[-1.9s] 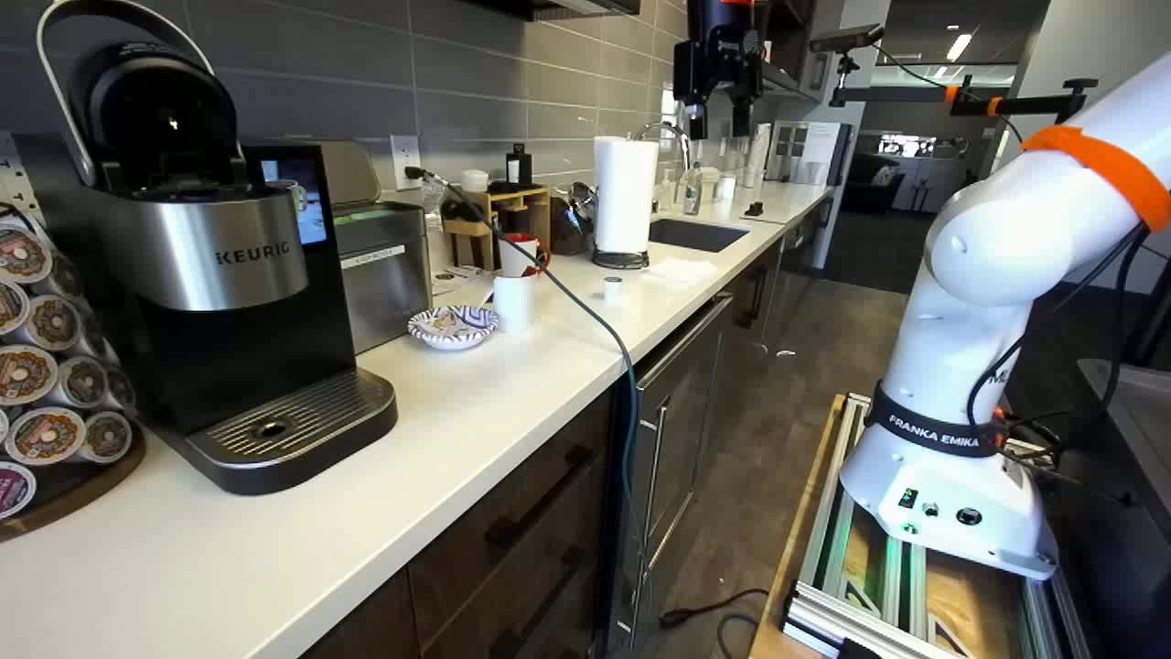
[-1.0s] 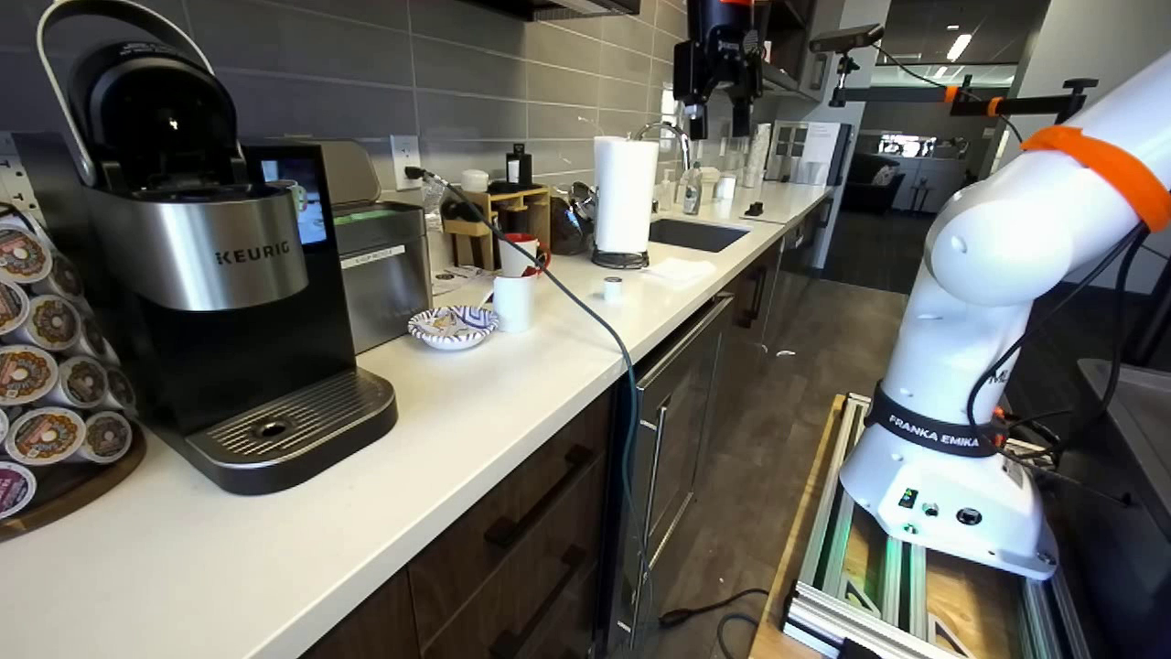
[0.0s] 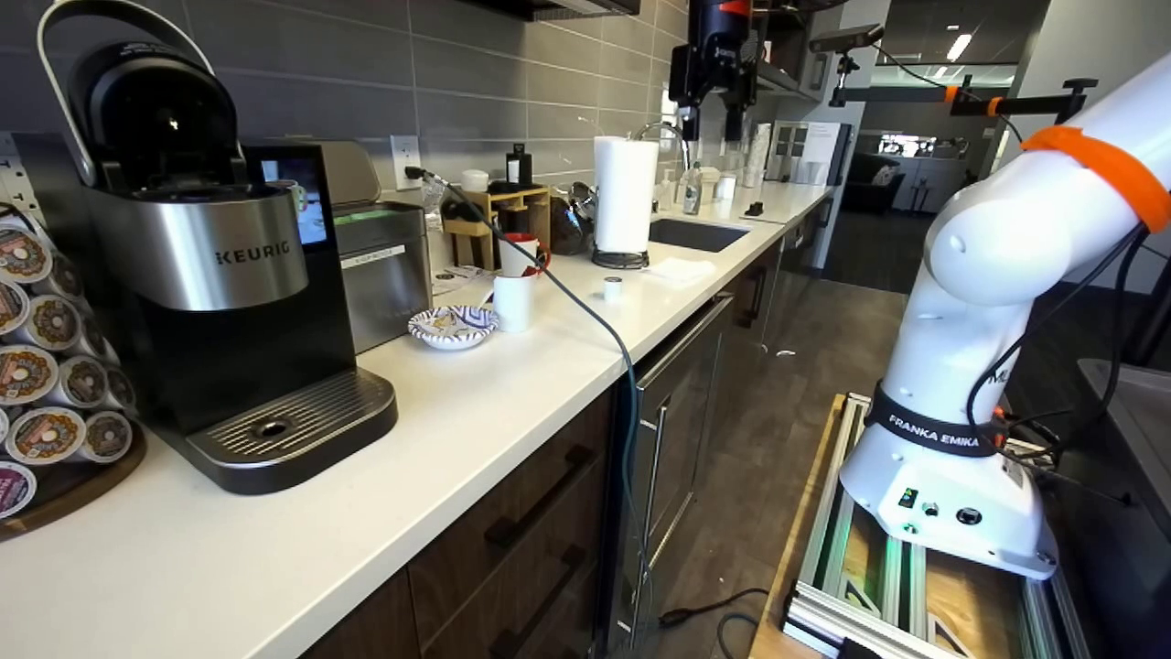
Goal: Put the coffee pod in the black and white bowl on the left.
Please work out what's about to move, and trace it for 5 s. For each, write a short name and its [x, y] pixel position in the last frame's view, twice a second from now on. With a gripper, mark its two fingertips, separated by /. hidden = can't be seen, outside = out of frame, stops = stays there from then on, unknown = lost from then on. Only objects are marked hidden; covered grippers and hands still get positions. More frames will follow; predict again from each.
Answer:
gripper: [731, 142]/[693, 143] [763, 156]/[737, 149] [776, 156]/[752, 146] [770, 150]/[744, 146] [745, 156]/[720, 160] [698, 158]/[676, 166] [683, 158]/[660, 167] [626, 202]/[603, 208] [613, 245]/[592, 247] [617, 250]/[595, 252] [624, 266]/[599, 267]

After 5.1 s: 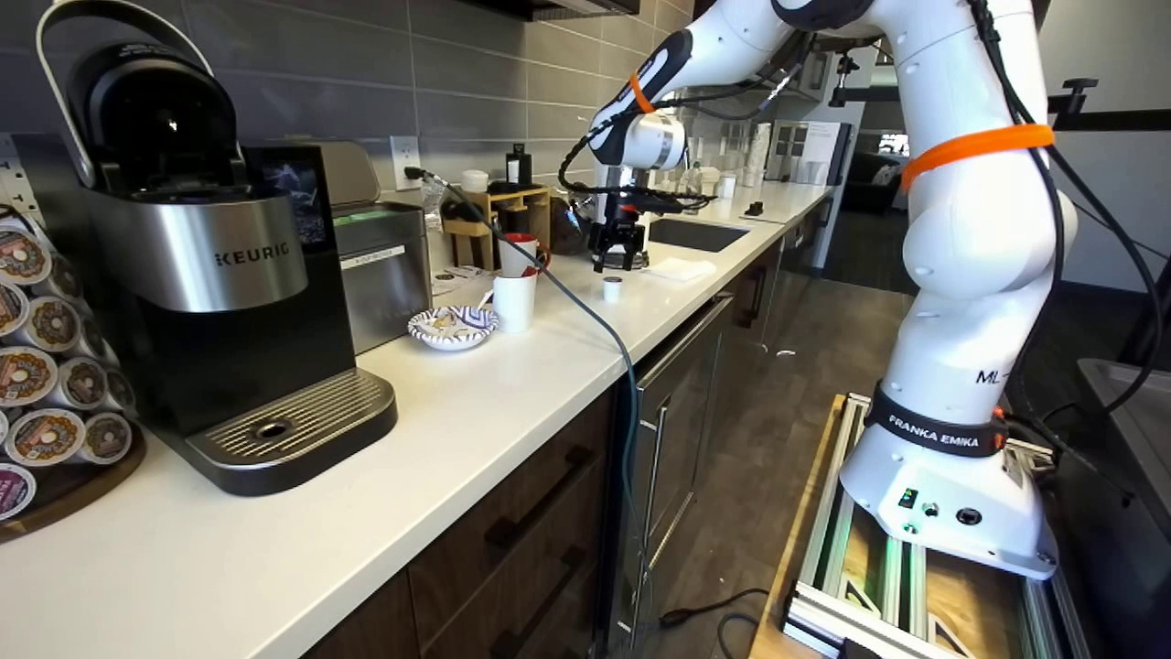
small white coffee pod: [611, 287] [611, 287] [611, 287] [611, 287] [611, 286] [609, 287] [610, 287] [607, 282] [597, 270] [585, 247] [564, 213]
gripper: [626, 271]/[600, 273] [630, 274]/[601, 279] [627, 278]/[599, 284] [627, 287]/[605, 292] [622, 284]/[605, 289] [627, 278]/[597, 286] [630, 277]/[601, 284] [623, 277]/[606, 281] [607, 258]/[593, 263] [596, 236]/[587, 245] [572, 190]/[570, 204]

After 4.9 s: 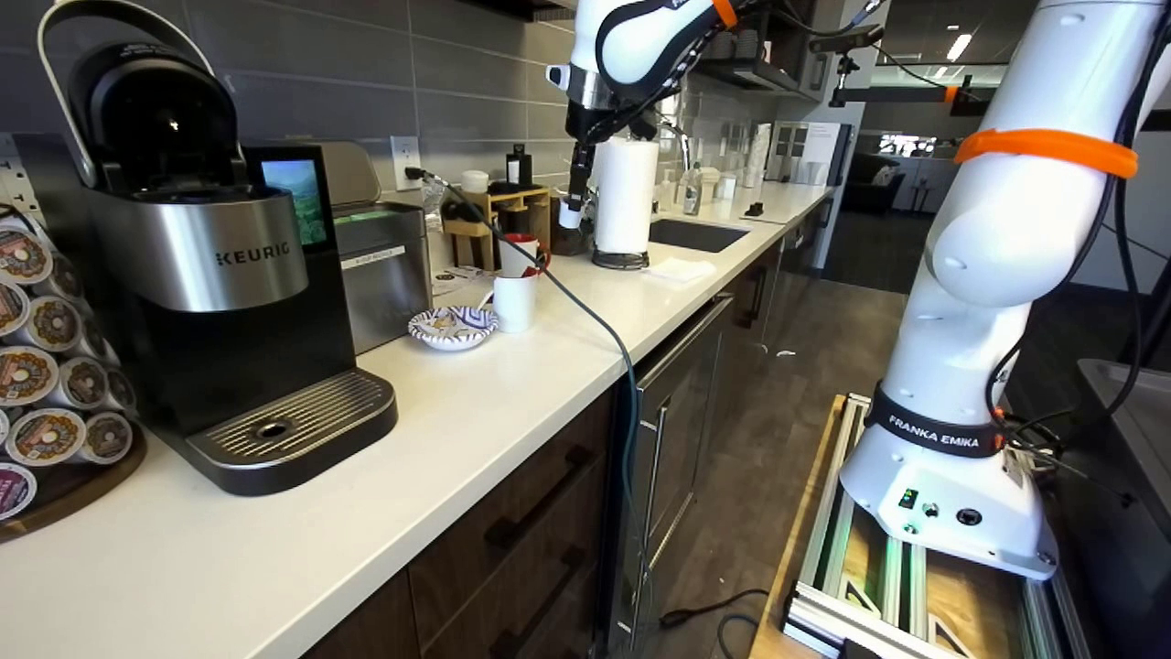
small white coffee pod: [569, 214] [529, 202] [510, 198] [471, 216] [457, 245] [450, 265] [450, 271] [446, 286] [467, 291] [487, 283] [490, 275]
gripper: [577, 196]/[574, 210] [532, 173]/[535, 188] [515, 181]/[521, 196] [473, 198]/[482, 212] [456, 232]/[470, 241] [445, 253]/[461, 258] [448, 260]/[461, 263] [449, 277]/[454, 276] [475, 282]/[468, 280] [503, 272]/[489, 273] [502, 261]/[490, 269]

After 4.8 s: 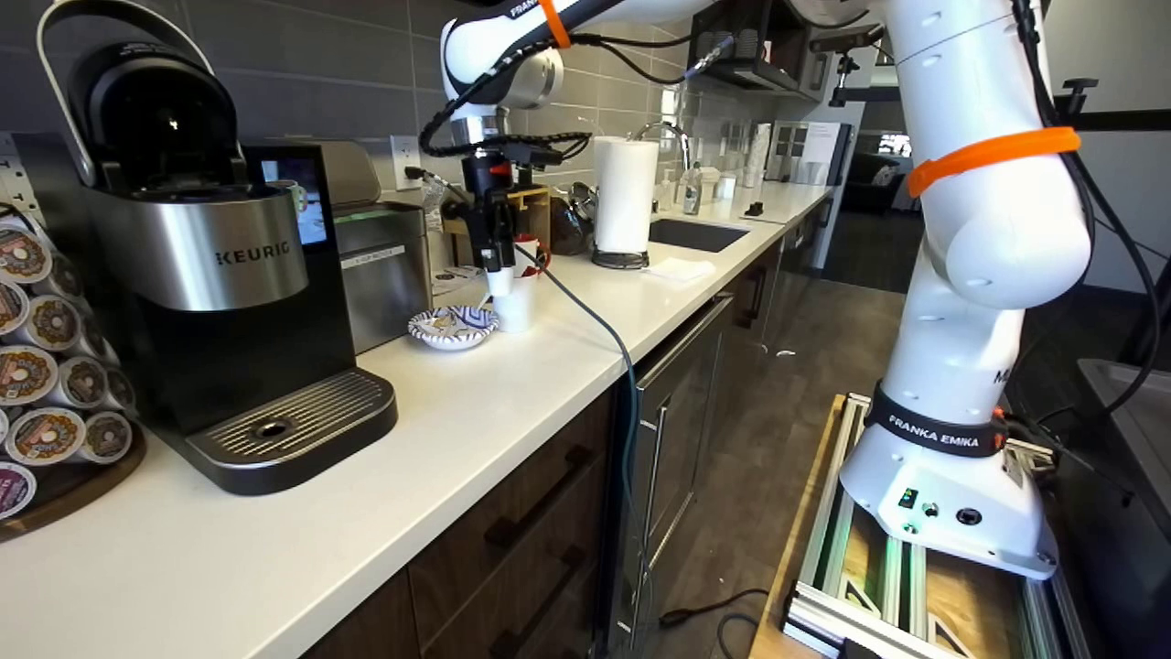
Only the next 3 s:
small white coffee pod: [500, 278] [475, 269] [457, 275] [447, 287] [456, 298] [470, 309] [476, 322]
gripper: [510, 266]/[497, 271] [484, 252]/[473, 262] [463, 254]/[454, 264] [456, 272]/[446, 279] [469, 286]/[458, 292] [481, 288]/[468, 294] [481, 276]/[460, 286]

